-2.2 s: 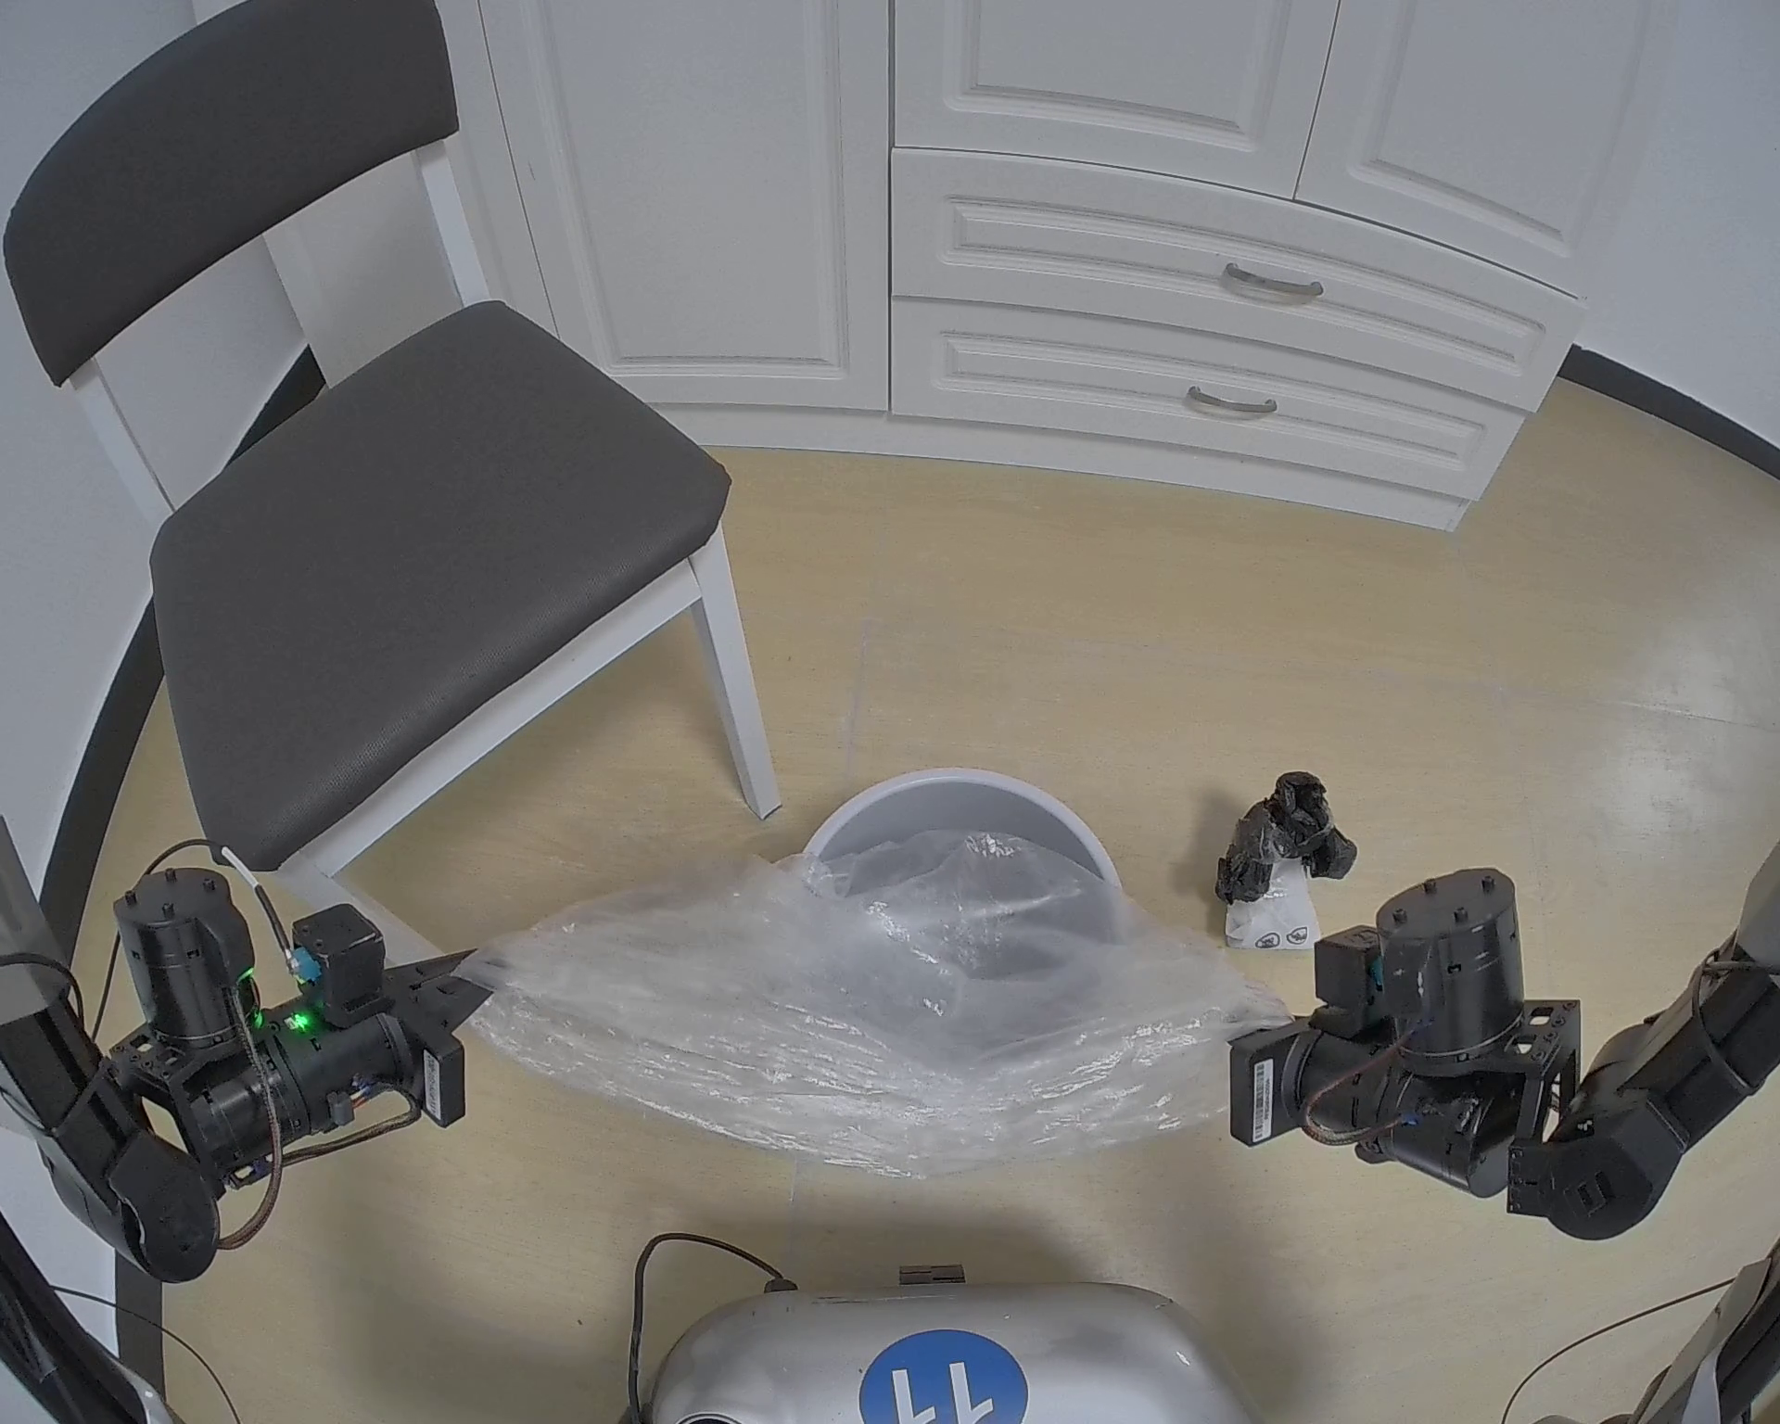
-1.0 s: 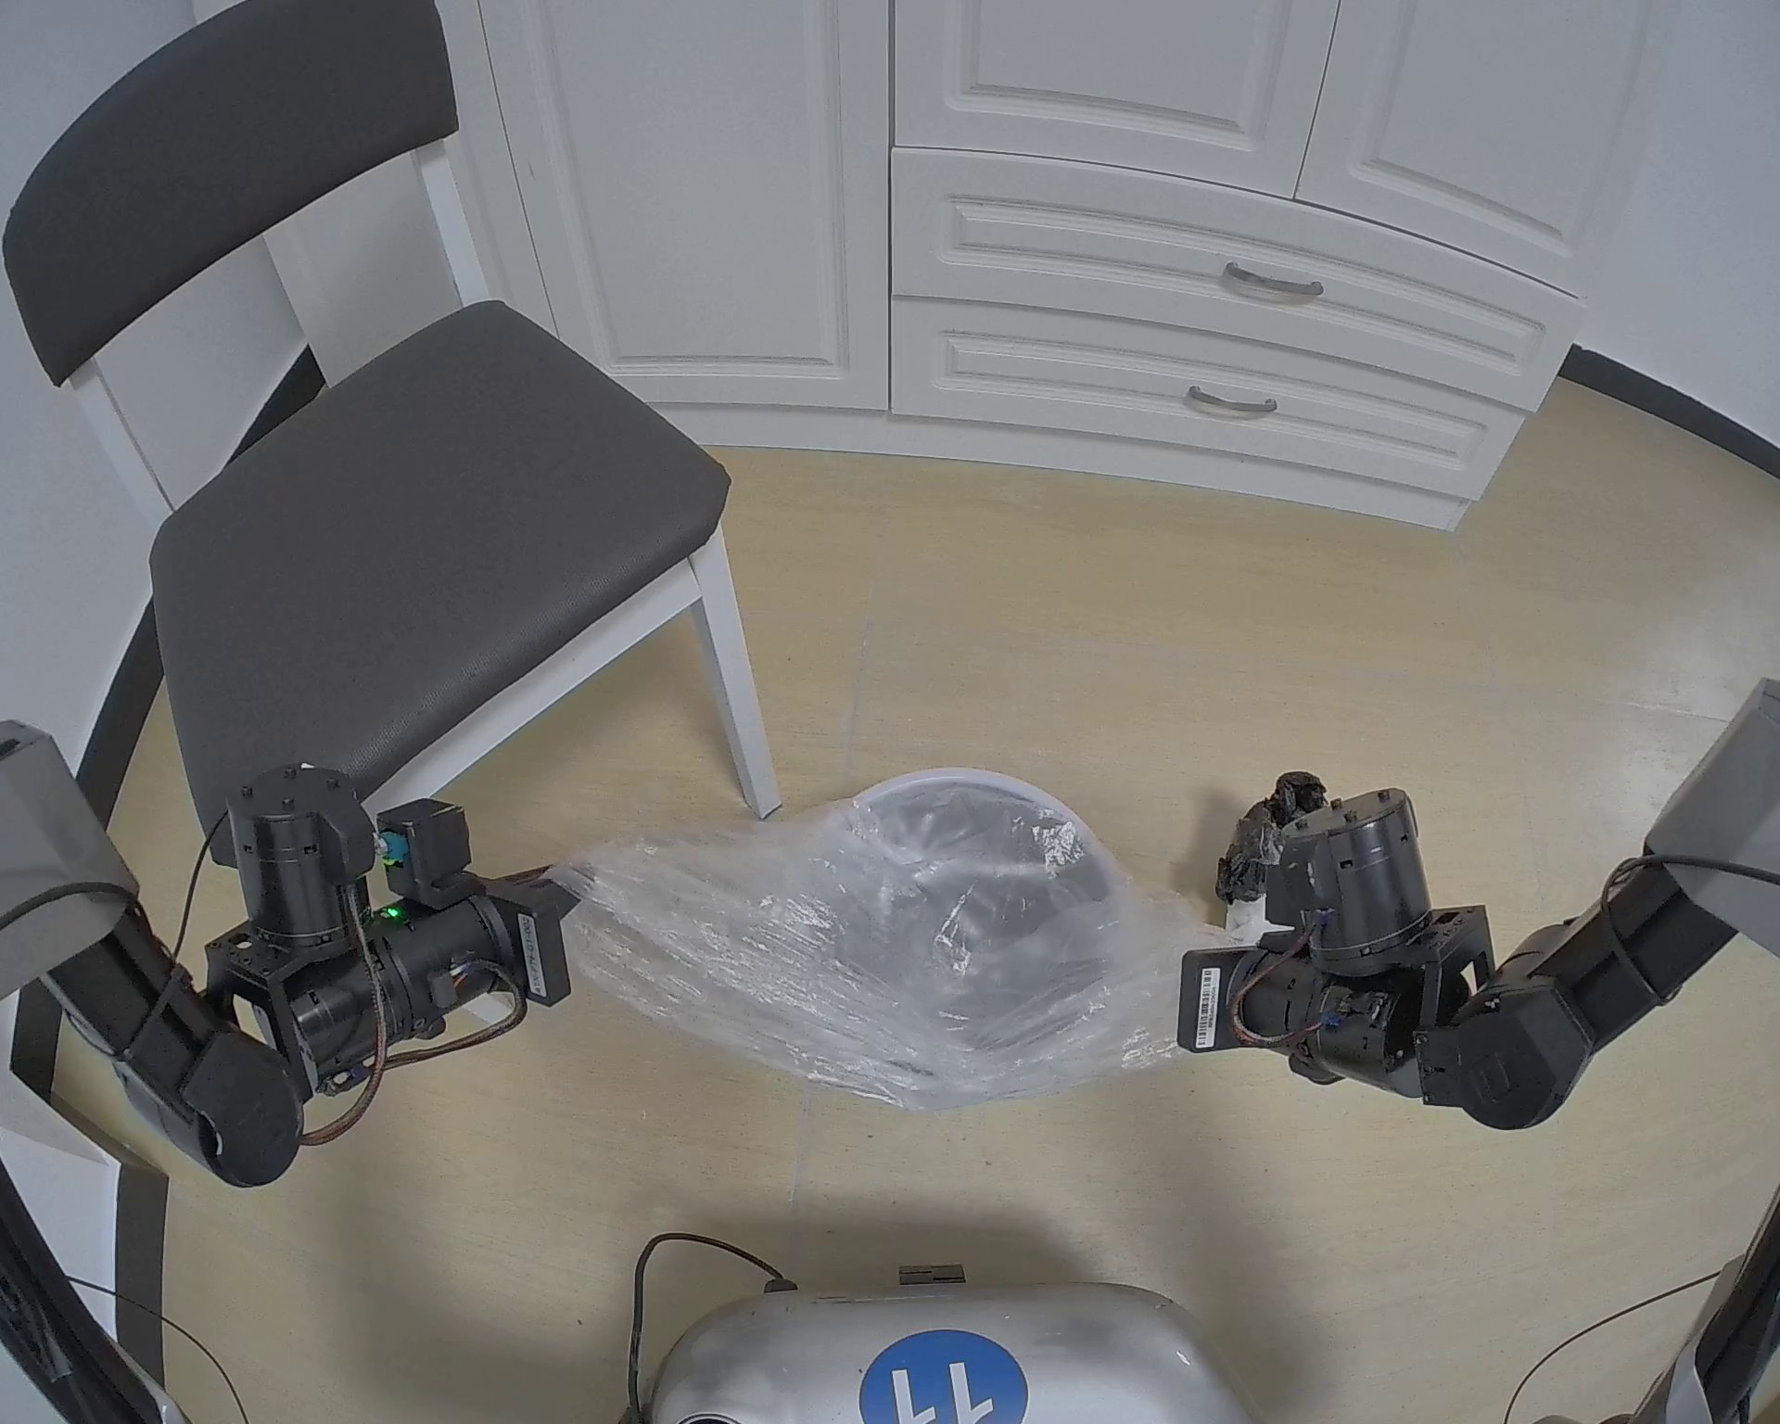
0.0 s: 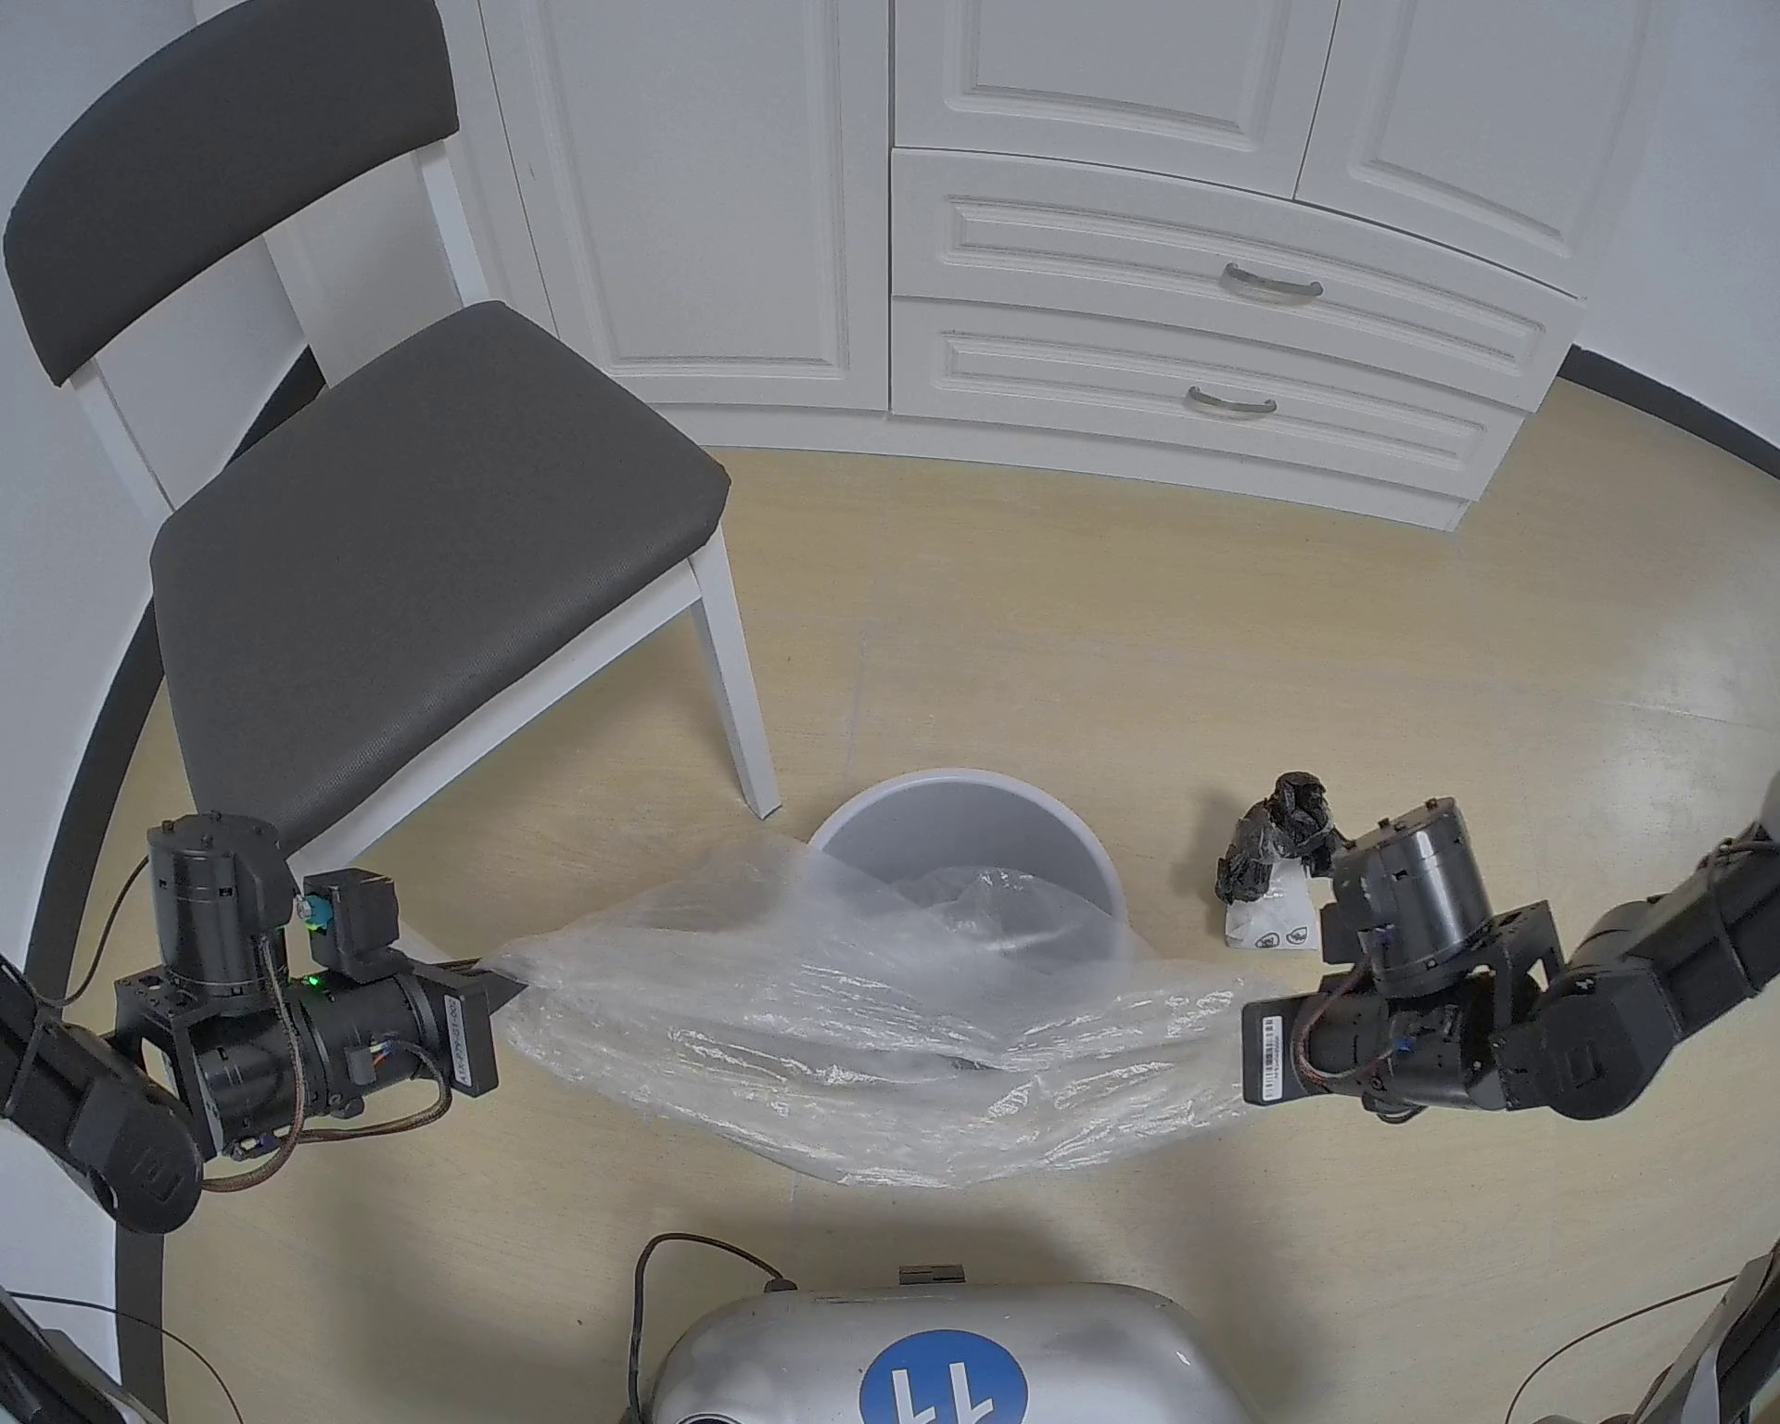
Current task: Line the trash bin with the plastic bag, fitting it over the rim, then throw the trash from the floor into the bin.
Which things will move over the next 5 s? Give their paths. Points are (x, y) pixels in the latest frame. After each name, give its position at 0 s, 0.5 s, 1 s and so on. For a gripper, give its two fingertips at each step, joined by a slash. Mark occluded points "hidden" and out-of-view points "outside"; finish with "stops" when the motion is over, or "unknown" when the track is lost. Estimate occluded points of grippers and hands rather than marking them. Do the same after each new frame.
clear plastic bag: (879, 1015) (890, 926) (940, 932) (958, 987) (956, 1006) (951, 1008) (951, 1015) (950, 1020) (940, 1004) (949, 993) (969, 993)
robot's left gripper: (517, 970)/(524, 972) (558, 881)/(564, 881) (625, 883)/(632, 882) (599, 968)/(607, 969) (605, 995)/(612, 996) (612, 1029)/(618, 1030) (600, 1008)/(606, 1010) (598, 1017)/(605, 1019) (598, 975)/(605, 976) (606, 987)/(613, 988) (655, 981)/(663, 982)
robot's right gripper: (1261, 1035)/(1269, 1033) (1212, 940)/(1219, 941) (1272, 962)/(1279, 962) (1323, 1024)/(1330, 1022) (1303, 992)/(1310, 989) (1254, 1054)/(1261, 1051) (1261, 1047)/(1267, 1043) (1260, 1075)/(1267, 1071) (1237, 1057)/(1243, 1055) (1252, 1040)/(1258, 1037) (1271, 1037)/(1289, 1029)

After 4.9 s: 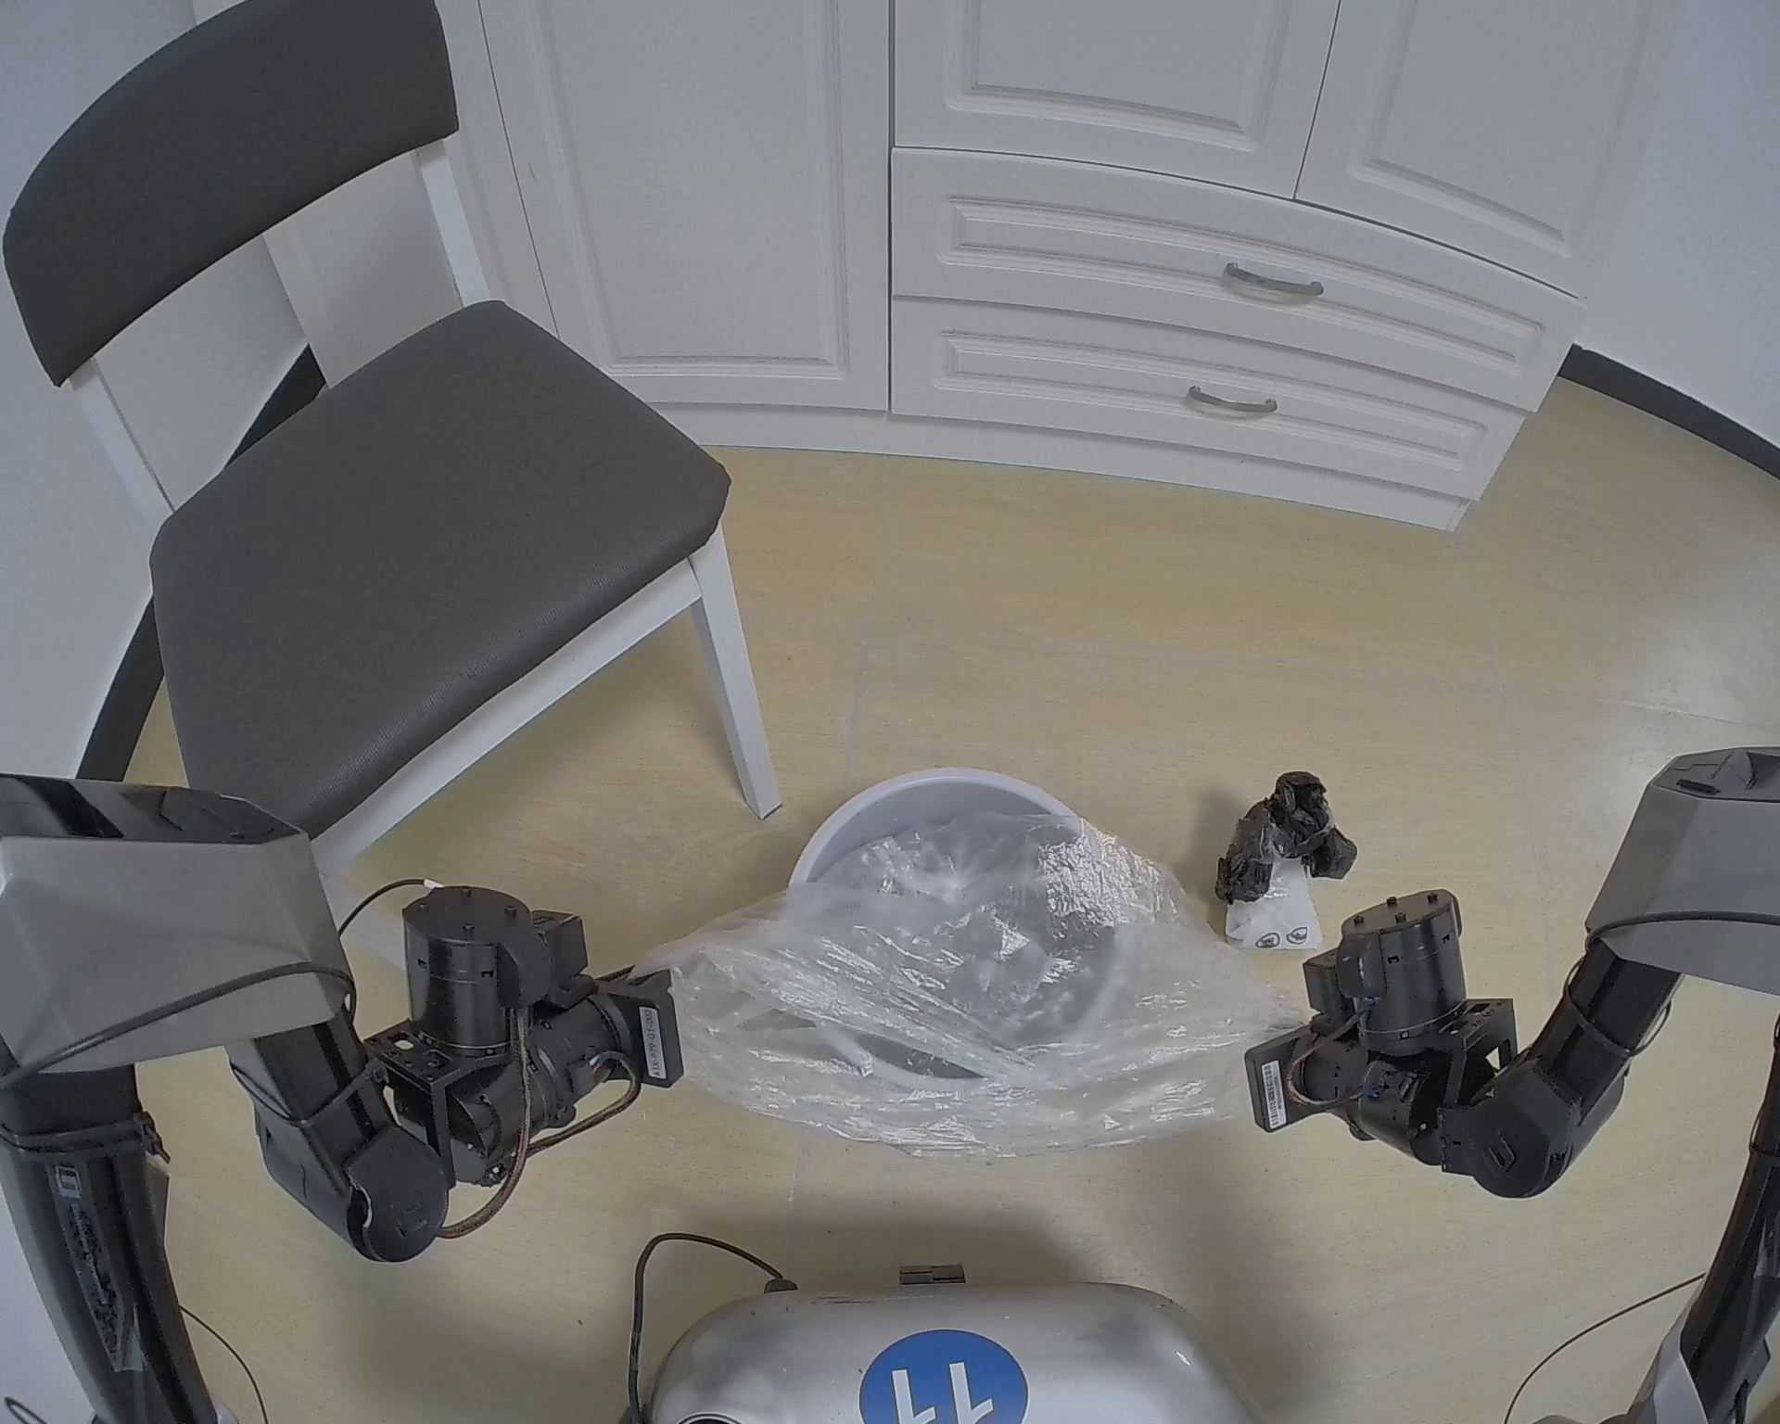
clear plastic bag: (968, 993) (973, 993) (1012, 996) (987, 982) (982, 982) (976, 979) (960, 975) stops
robot's left gripper: (653, 973)/(660, 974) (656, 991)/(663, 992) (650, 989)/(657, 990) (639, 975)/(646, 976) (646, 973)/(653, 974) (646, 964)/(653, 965) (637, 939)/(644, 940) (631, 917)/(638, 918) (623, 917)/(630, 918) (625, 918)/(633, 919) (637, 923)/(644, 923)
robot's right gripper: (1276, 1034)/(1283, 1031) (1224, 1053)/(1345, 993) (1321, 1021)/(1410, 961) (1370, 982)/(1448, 936) (1456, 919)/(1567, 894) (1620, 896)/(1732, 877) (1723, 1099)/outside (1658, 1210)/(1754, 1146) stops

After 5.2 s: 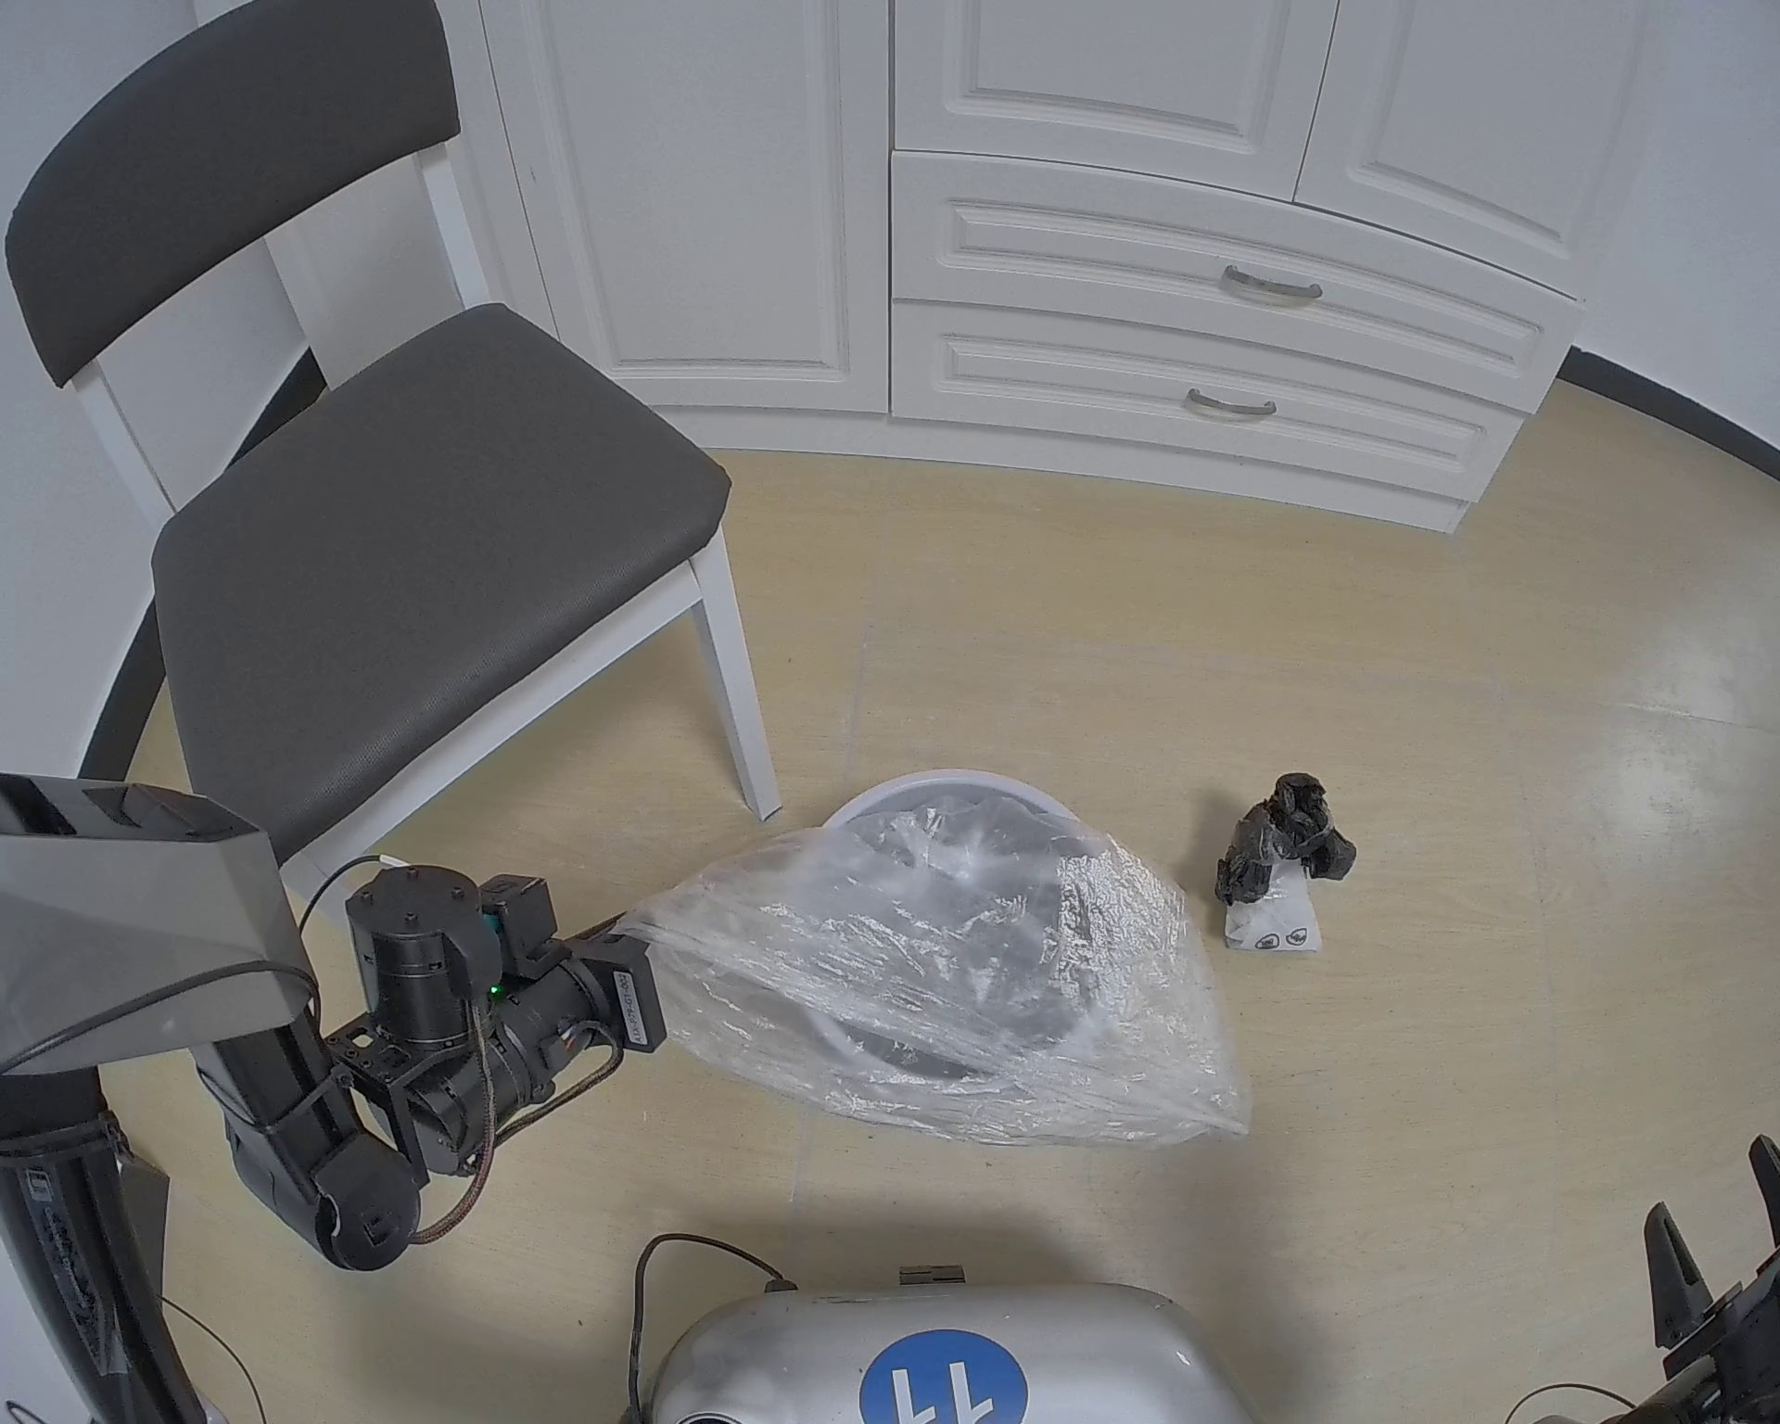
robot's left gripper: (637, 922)/(645, 923) (633, 910)/(641, 911) (630, 900)/(637, 901) (628, 898)/(635, 899) (633, 903)/(641, 903) (633, 901)/(640, 902) (635, 900)/(642, 901) (638, 900)/(646, 901) (649, 907)/(656, 908) (662, 903)/(669, 903) (692, 906)/(700, 907)

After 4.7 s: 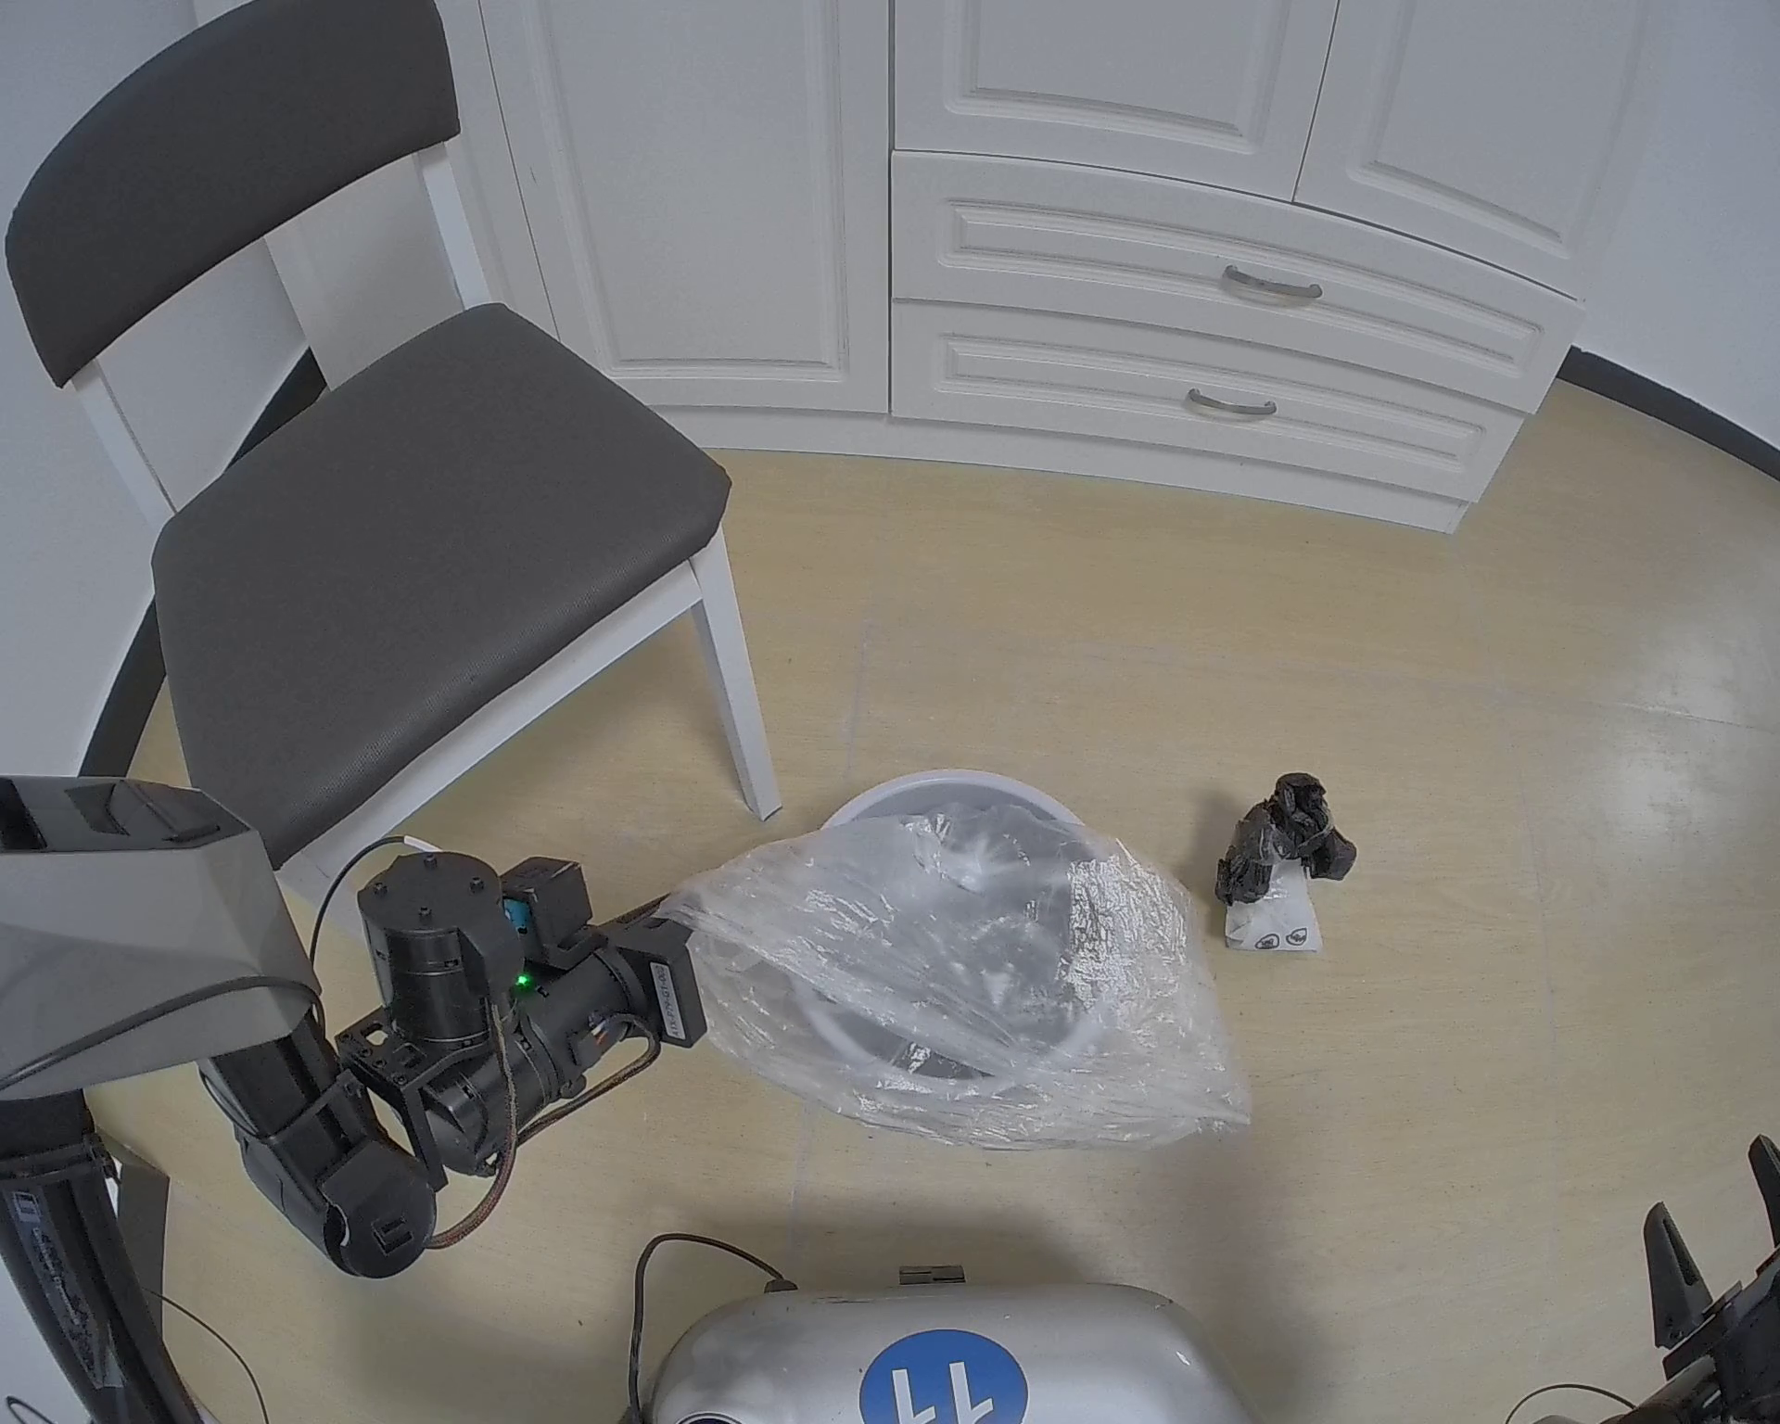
clear plastic bag: (960, 976) (971, 982) (968, 982) (967, 981) (962, 977) (945, 968) (931, 960) (921, 955) (911, 950) (912, 940) (921, 926)
robot's left gripper: (683, 904)/(691, 905) (708, 917)/(716, 918) (713, 911)/(721, 913) (718, 911)/(726, 913) (713, 893)/(721, 895) (690, 864)/(698, 865) (680, 848)/(688, 849) (665, 829)/(673, 830) stops
robot's right gripper: (1659, 1210)/(1755, 1146) (1658, 1211)/(1755, 1144) (1709, 1166)/outside (1757, 876)/outside (1370, 879)/(1499, 809) (1129, 1148)/(1240, 1000) (1127, 1183)/(1229, 1041) (1062, 1147)/(1168, 1014) (944, 1112)/(1064, 995) (896, 1087)/(1013, 988) (986, 942)/(993, 937)

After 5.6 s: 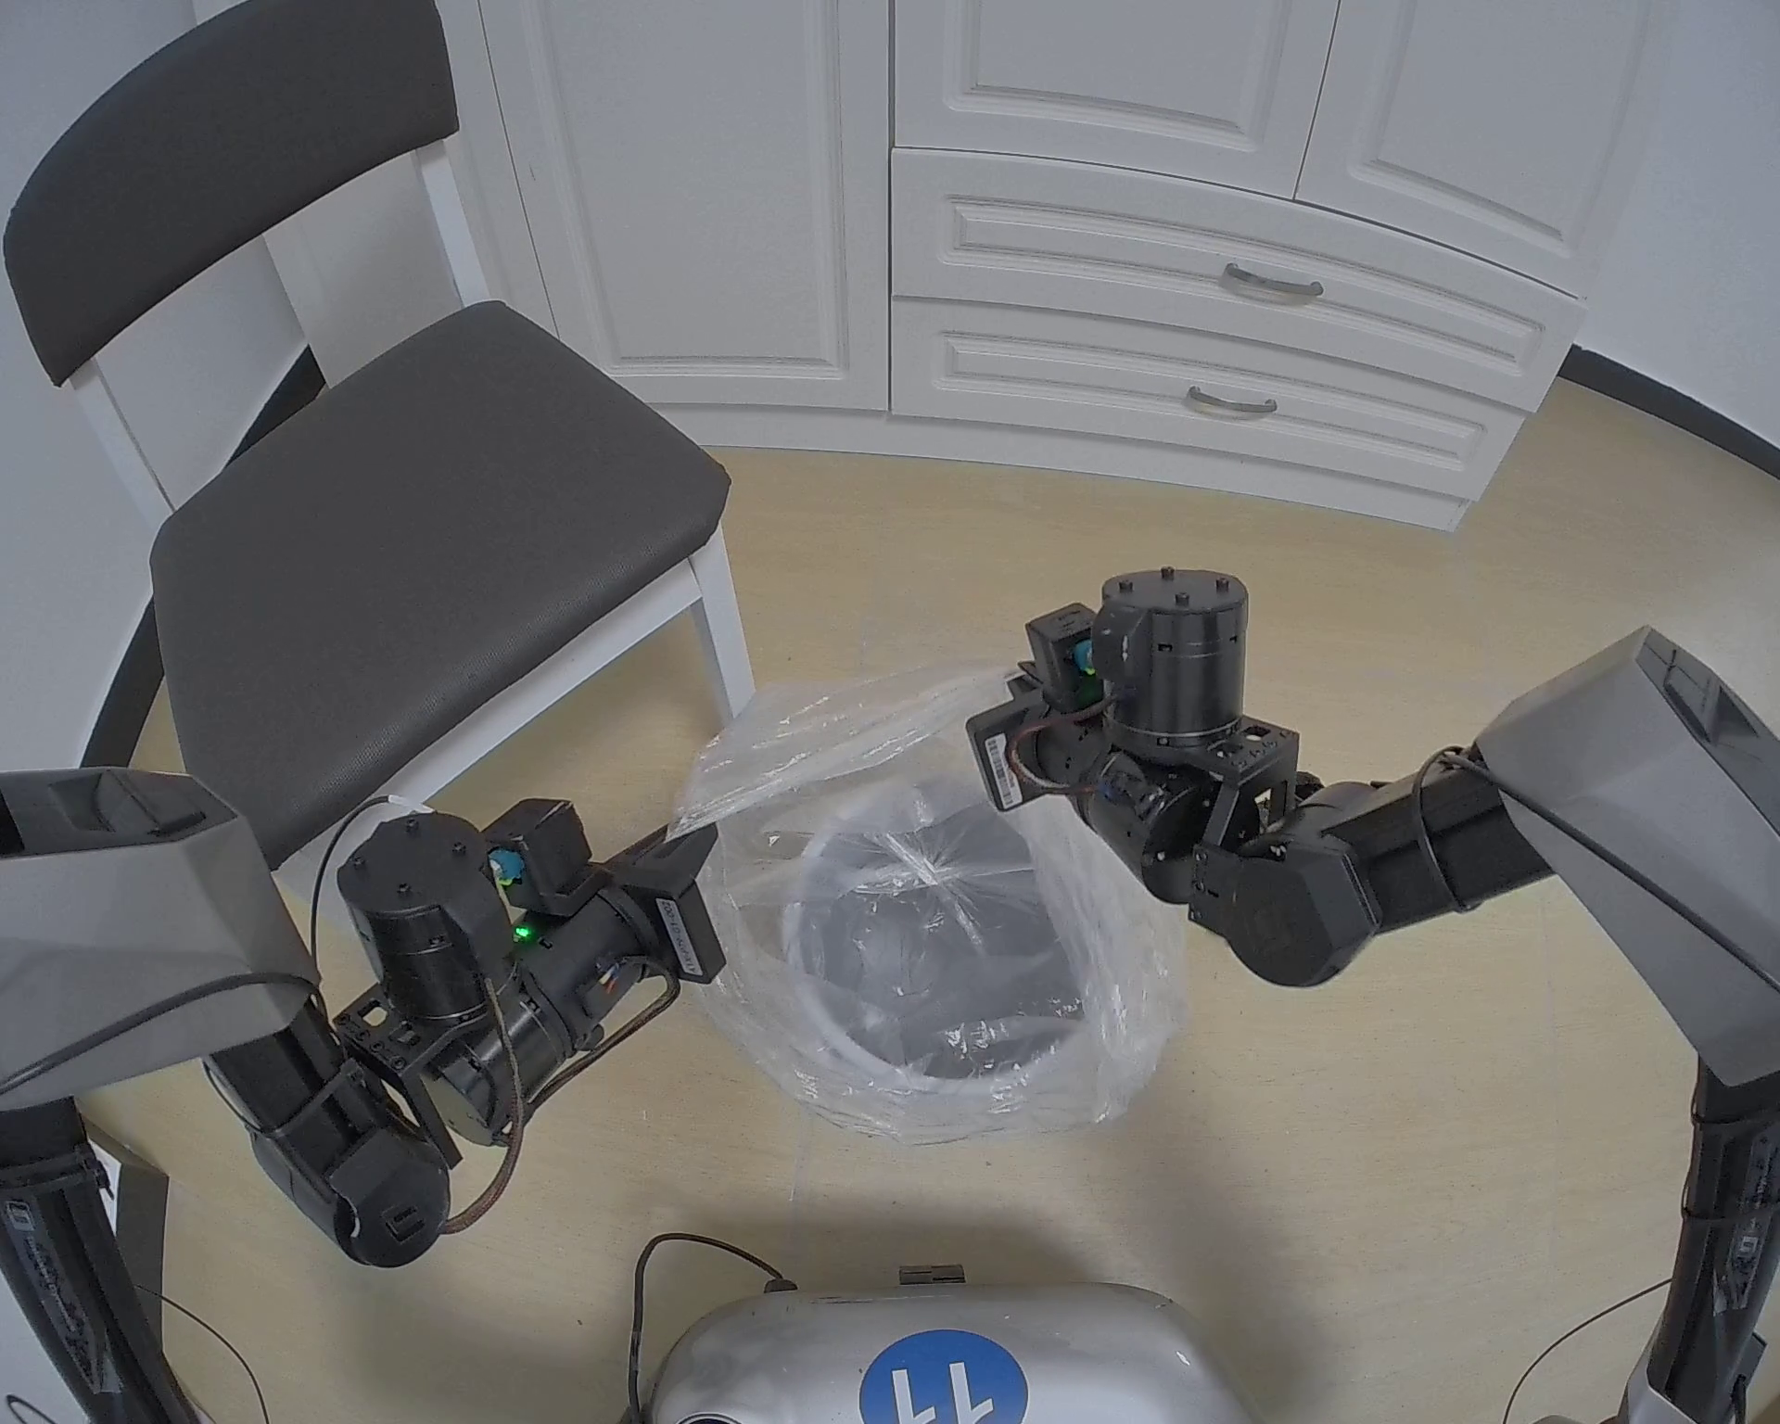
clear plastic bag: (932, 910) (946, 873) (1004, 937) (979, 919) (955, 901) (943, 894) (951, 905) (952, 913) (954, 929) (959, 952) (964, 983)
robot's left gripper: (695, 825)/(703, 825) (767, 792)/(775, 791) (838, 848)/(845, 847) (792, 843)/(799, 842) (726, 810)/(733, 809) (742, 804)/(748, 802) (755, 818)/(762, 817) (752, 830)/(759, 829) (748, 825)/(754, 824) (743, 876)/(750, 876) (726, 921)/(733, 922)
robot's right gripper: (1022, 673)/(1030, 670) (1077, 628)/(1084, 626) (1158, 758)/(1165, 754) (1114, 701)/(1120, 697) (1064, 699)/(1070, 696) (1035, 701)/(1157, 658) (1087, 765)/(1224, 688) (1014, 908)/(1158, 816) (1115, 936)/(1133, 923) (1196, 967)/(1203, 963) (1191, 1047)/(1198, 1044)

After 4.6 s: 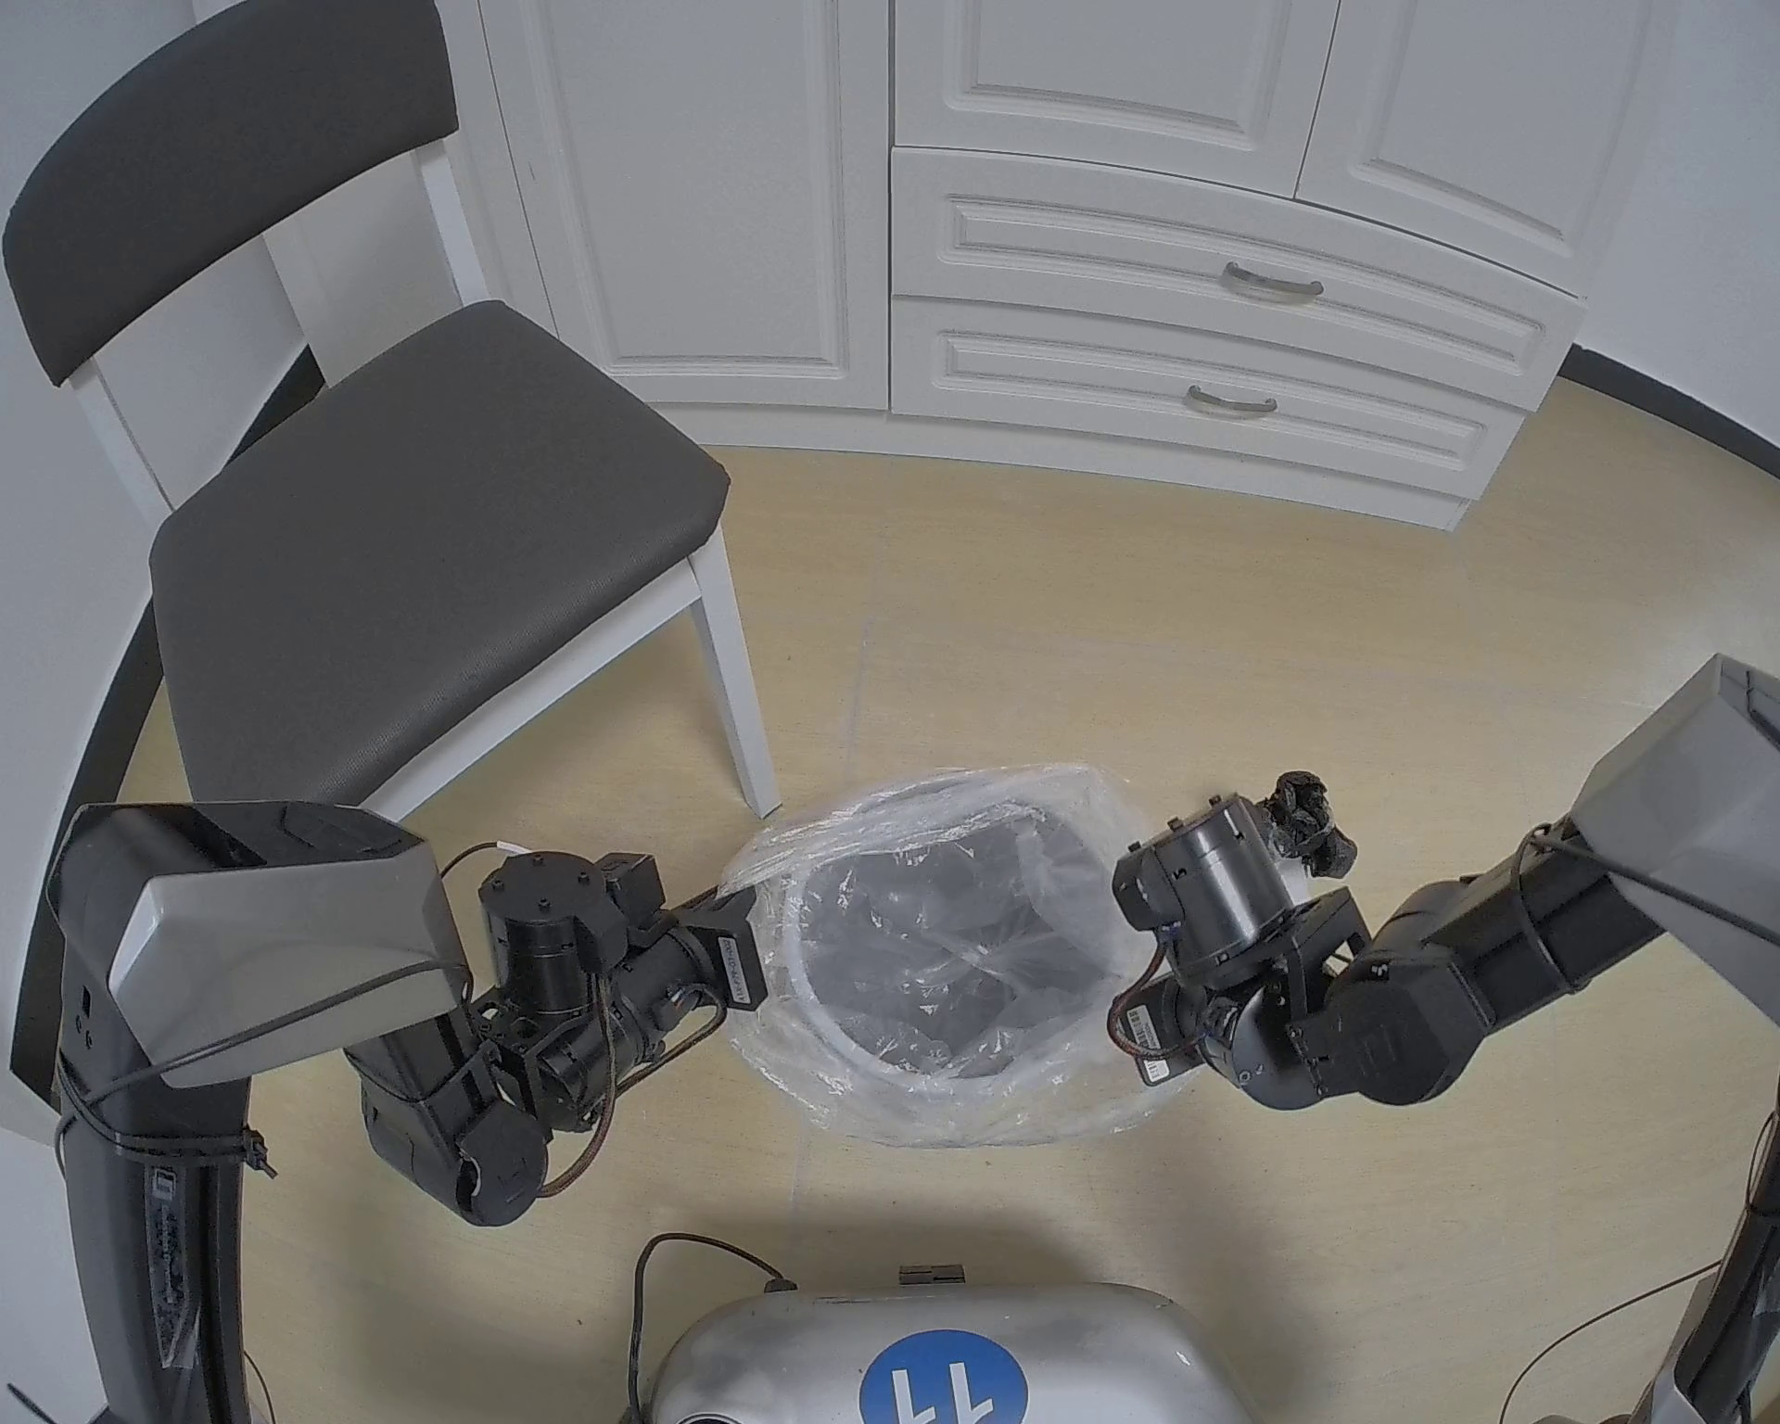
robot's left gripper: (738, 889)/(745, 890) (729, 918)/(736, 919) (716, 901)/(722, 901) (710, 899)/(717, 899) (709, 901)/(722, 902) (657, 923)/(780, 949) (625, 897)/(753, 949) (669, 824)/(796, 886) (756, 791)/(867, 857) (774, 830)/(880, 896) (812, 844)/(818, 848)
robot's right gripper: (1190, 982)/(1197, 978) (1192, 1053)/(1198, 1050) (1187, 1049)/(1194, 1047) (1134, 1078)/(1262, 1015) (1167, 1034)/(1299, 955) (1172, 997)/(1309, 924) (1171, 992)/(1308, 922) (1101, 905)/(1238, 849) (1098, 906)/(1226, 865) (1089, 908)/(1214, 878) (1147, 881)/(1153, 880)

